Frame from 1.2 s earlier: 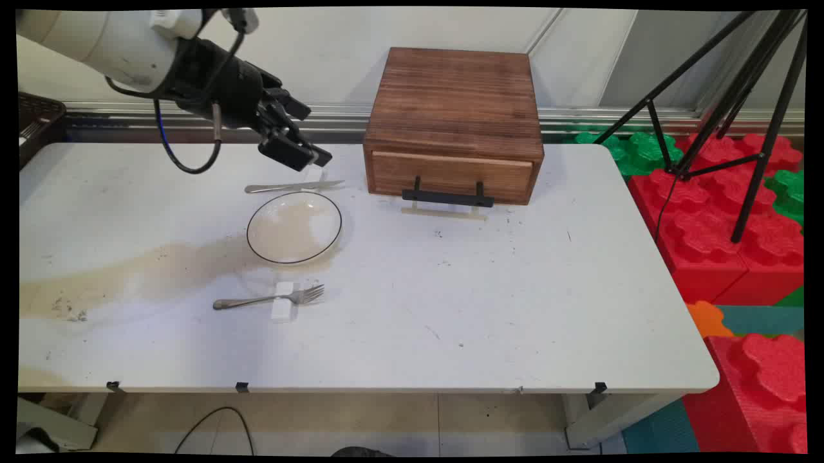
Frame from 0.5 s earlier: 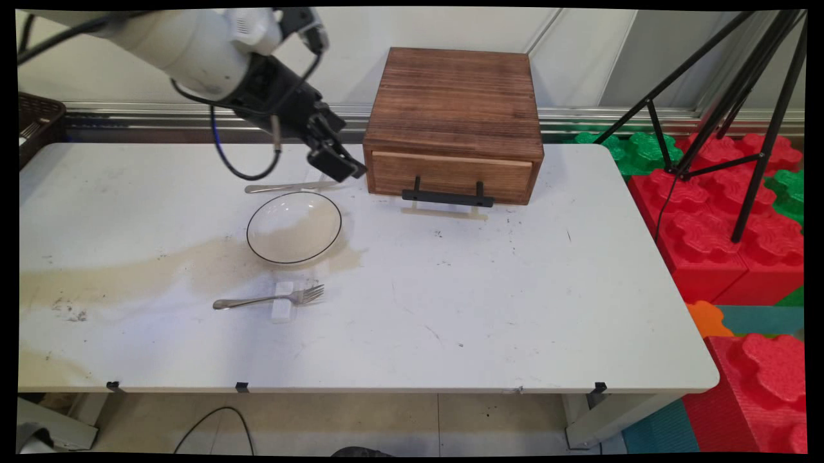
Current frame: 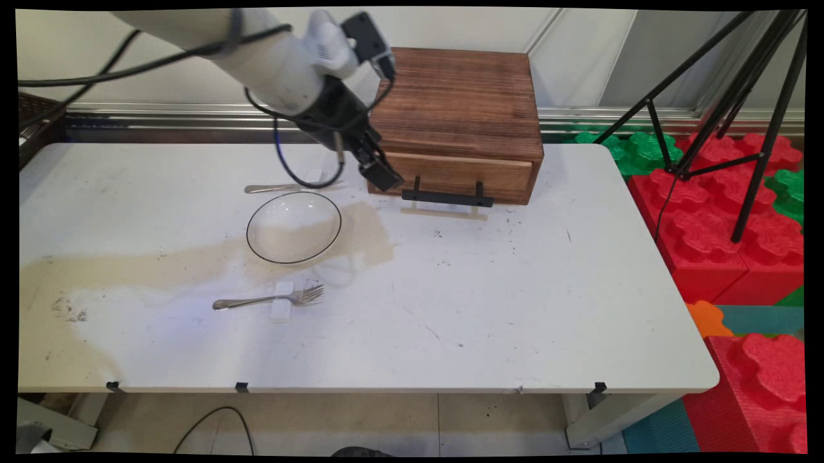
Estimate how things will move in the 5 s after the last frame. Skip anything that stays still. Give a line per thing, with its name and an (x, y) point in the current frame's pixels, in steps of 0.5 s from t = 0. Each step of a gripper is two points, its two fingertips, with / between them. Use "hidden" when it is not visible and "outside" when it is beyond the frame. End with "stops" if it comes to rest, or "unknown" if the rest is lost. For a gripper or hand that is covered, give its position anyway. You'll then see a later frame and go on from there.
wooden drawer with black handle: (451, 149) (451, 149) (451, 149) (451, 149) (451, 149) (451, 150) (451, 153) (451, 160) (450, 171) (450, 182) (449, 193)
black robot gripper: (397, 184)/(376, 140) (420, 193)/(401, 151) (436, 200)/(418, 160) (451, 212)/(435, 172) (462, 221)/(446, 182) (466, 230)/(451, 190) (462, 241)/(449, 199) (457, 251)/(444, 208) (450, 269)/(438, 224) (444, 288)/(433, 240) (439, 308)/(429, 257)

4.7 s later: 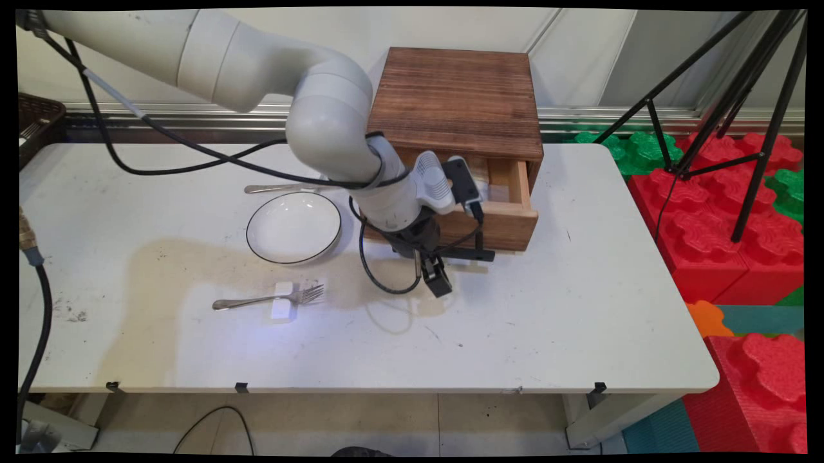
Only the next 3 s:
wooden drawer with black handle: (449, 185) (449, 196) (448, 208) (448, 217) (448, 225) (448, 230) (448, 233)
black robot gripper: (442, 295)/(431, 246) (437, 314)/(428, 262) (433, 334)/(424, 279) (430, 350)/(421, 292) (427, 363)/(418, 304) (424, 372)/(416, 312) (422, 378)/(415, 316)

